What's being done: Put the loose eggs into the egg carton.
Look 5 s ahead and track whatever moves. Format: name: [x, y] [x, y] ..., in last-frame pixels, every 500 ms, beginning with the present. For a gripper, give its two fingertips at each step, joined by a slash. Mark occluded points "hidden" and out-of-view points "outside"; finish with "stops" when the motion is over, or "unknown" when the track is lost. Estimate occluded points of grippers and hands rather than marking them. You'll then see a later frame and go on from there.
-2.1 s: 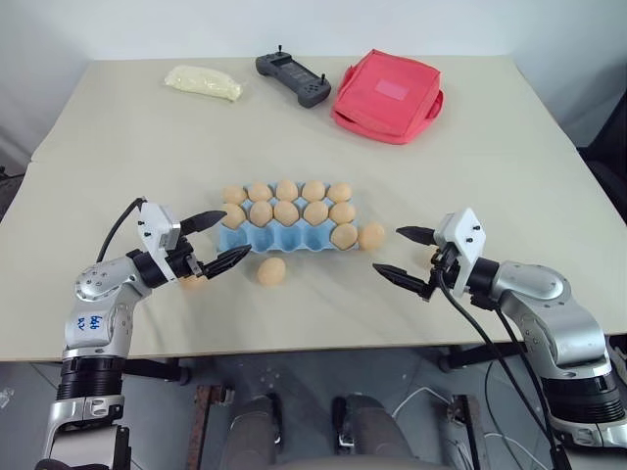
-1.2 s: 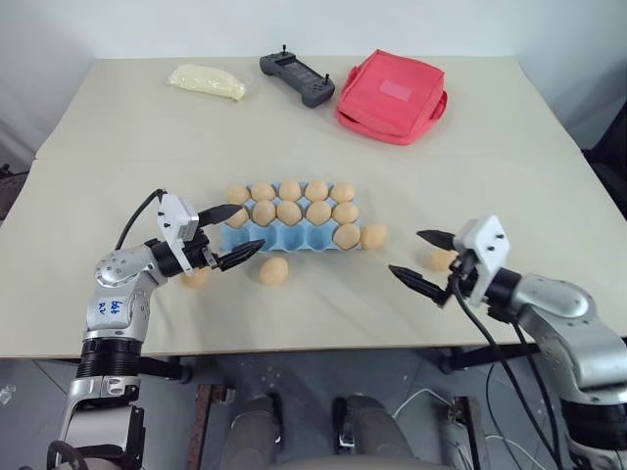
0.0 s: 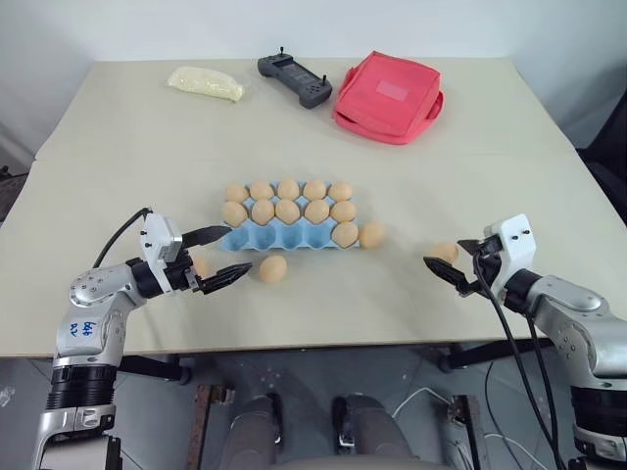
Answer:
brown egg: [444, 254] [444, 247] [371, 203] [313, 222] [313, 234] [313, 234] [312, 234] stops
brown egg: [371, 235] [370, 235] [367, 235] hidden hidden [367, 234] [366, 234] [366, 234] [368, 232] [376, 223] [334, 206]
left gripper: [232, 229]/[253, 264] [230, 227]/[252, 262] [223, 227]/[246, 262] [213, 227]/[237, 262] [212, 224]/[237, 258] [209, 225]/[234, 258] [201, 231]/[226, 263] [191, 237]/[217, 270] [184, 239]/[214, 273] [187, 235]/[216, 268] [192, 233]/[221, 266]
right gripper: [457, 242]/[423, 258] [448, 238]/[421, 249] [378, 192]/[352, 211] [317, 202]/[293, 226] [330, 192]/[305, 223] [407, 218]/[382, 250] [419, 230]/[399, 262] [378, 215]/[364, 248] [359, 218]/[348, 248] [363, 213]/[354, 235] [321, 194]/[308, 217]

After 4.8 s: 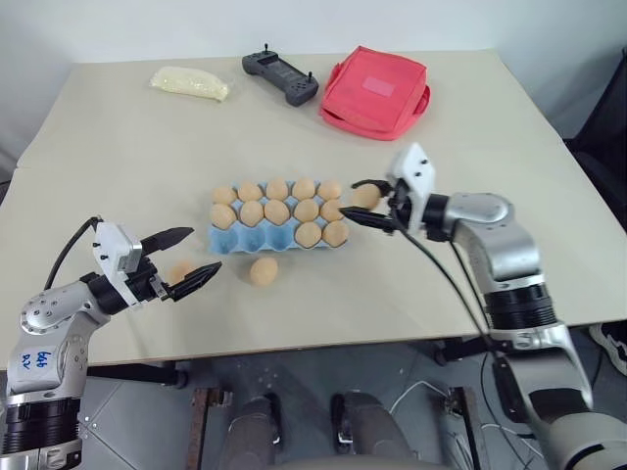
brown egg: [365, 198] [286, 218] [279, 232] [276, 238] [276, 238] [276, 238] [282, 237] [287, 236] stops
brown egg: [264, 271] [266, 270] [263, 272] [262, 272] [262, 272] [262, 272] [266, 271] [271, 270] [279, 273] [283, 240] [271, 226]
brown egg: [182, 274] [187, 273] [182, 275] [180, 277] [180, 278] [182, 277] [190, 274] [193, 272] stops
left gripper: [194, 229]/[222, 262] [190, 238]/[218, 270] [189, 237]/[218, 270] [178, 240]/[210, 270] [150, 246]/[190, 272] [127, 257]/[176, 279] [202, 268]/[243, 289] [249, 263]/[289, 283] [270, 261]/[303, 278] [270, 226]/[304, 239] [255, 213]/[287, 223]
right gripper: [351, 186]/[339, 210] [277, 207]/[263, 229] [279, 200]/[260, 231] [304, 192]/[285, 230] [346, 211]/[335, 251] [361, 220]/[352, 260] [347, 223]/[342, 262] [351, 224]/[346, 264] [359, 221]/[351, 262] [363, 218]/[354, 259] [370, 213]/[360, 255]

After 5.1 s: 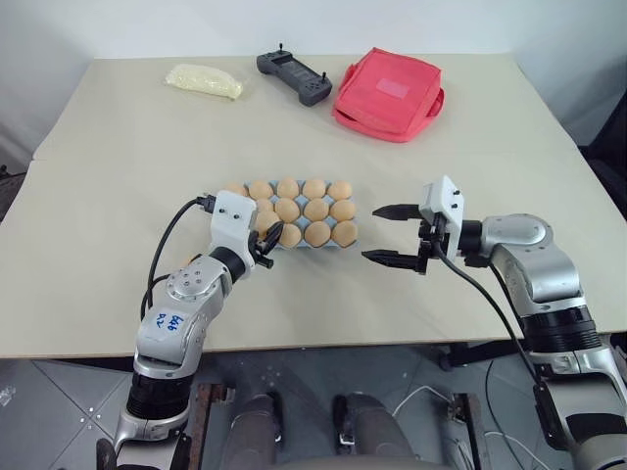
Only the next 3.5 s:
brown egg: [267, 225] [263, 235] [263, 235] [263, 235] [261, 235] [263, 235] [262, 235] [257, 232]
brown egg: [195, 270] hidden [195, 269] [195, 269] [192, 271] [197, 228] [229, 222] [227, 232]
left gripper: [252, 212]/[283, 221] [255, 208]/[299, 219] [192, 239]/[232, 257] [162, 262]/[203, 277] [189, 257]/[220, 269] [195, 213]/[222, 225] [227, 208]/[254, 222] [211, 184]/[243, 205]

